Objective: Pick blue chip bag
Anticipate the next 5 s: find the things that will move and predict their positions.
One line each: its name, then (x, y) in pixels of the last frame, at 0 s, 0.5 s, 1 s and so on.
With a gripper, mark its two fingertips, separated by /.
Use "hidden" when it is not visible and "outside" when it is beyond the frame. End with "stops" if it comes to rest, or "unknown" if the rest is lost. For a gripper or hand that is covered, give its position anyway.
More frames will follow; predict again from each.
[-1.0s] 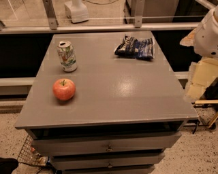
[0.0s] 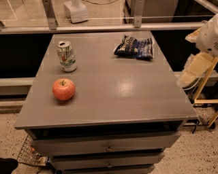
blue chip bag: (135, 48) (135, 48) (135, 48) (135, 48) (135, 48) (135, 48) (134, 48) (133, 48) (132, 47) (132, 46) (134, 40)
white robot gripper with yellow fingers: (180, 84)/(186, 38) (167, 70)/(180, 32) (157, 60)/(175, 28) (149, 58)/(167, 28) (144, 58)/(161, 29) (137, 58)/(152, 31) (131, 57)/(143, 35) (131, 54)/(139, 39) (131, 51)/(138, 41) (131, 50)/(138, 42) (132, 43)/(138, 34)

